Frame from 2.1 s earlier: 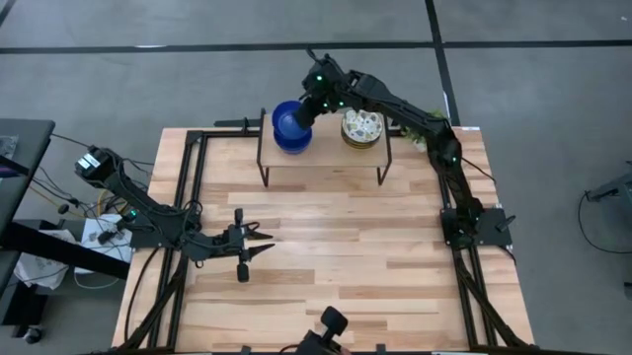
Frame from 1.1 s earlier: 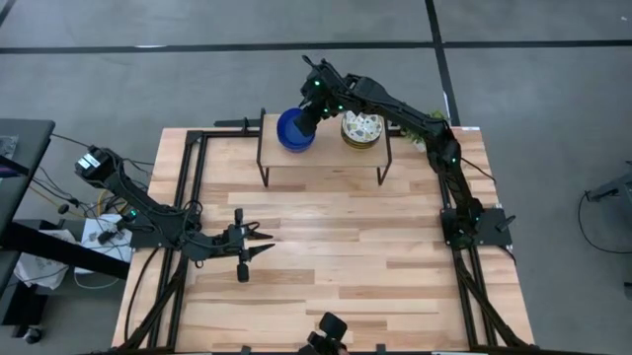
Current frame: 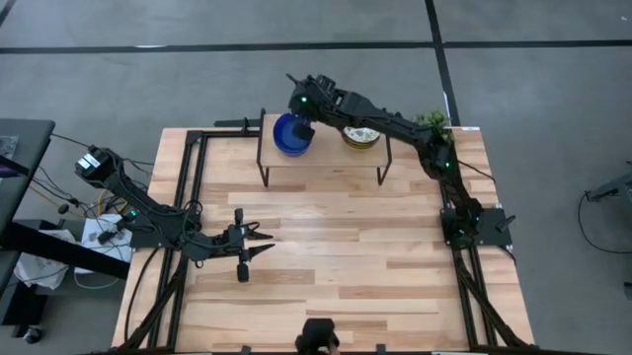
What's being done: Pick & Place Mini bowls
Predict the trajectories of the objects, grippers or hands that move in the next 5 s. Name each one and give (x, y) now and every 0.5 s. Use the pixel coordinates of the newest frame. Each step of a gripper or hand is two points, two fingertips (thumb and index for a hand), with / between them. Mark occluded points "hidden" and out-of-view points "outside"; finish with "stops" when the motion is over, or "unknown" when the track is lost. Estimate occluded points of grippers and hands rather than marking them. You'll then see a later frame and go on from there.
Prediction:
human hand: (323, 350)/(332, 342) (324, 349)/(329, 337) (328, 345)/(331, 331) (330, 343)/(333, 329) outside outside outside outside outside outside outside
robot's left gripper: (275, 238)/(275, 244) (275, 238)/(275, 244) (275, 238)/(275, 244) (275, 238)/(275, 244) (274, 237)/(275, 243) (264, 249)/(264, 256) (266, 259)/(264, 265) (267, 249)/(265, 255) (247, 239)/(245, 245) (242, 237)/(240, 243) (241, 238)/(239, 244)
robot's right gripper: (303, 106)/(303, 106) (305, 77)/(305, 77) (307, 83)/(307, 83) (311, 85)/(311, 85) (303, 80)/(303, 80) (311, 134)/(311, 134) (330, 193)/(330, 193) (371, 231)/(371, 231) (386, 246)/(386, 246) (384, 245)/(384, 245) (381, 246)/(381, 246)

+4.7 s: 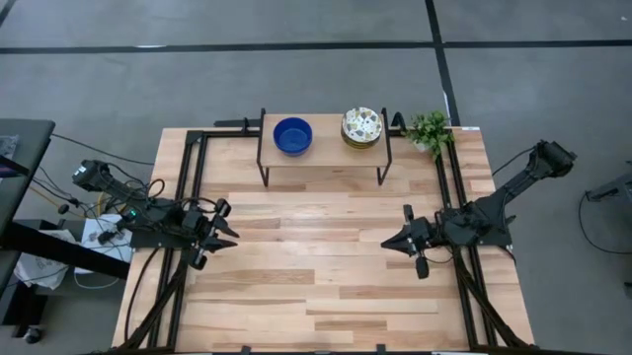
robot's right gripper: (381, 245)/(381, 245) (385, 249)/(385, 249) (400, 246)/(400, 246) (405, 236)/(405, 236) stops

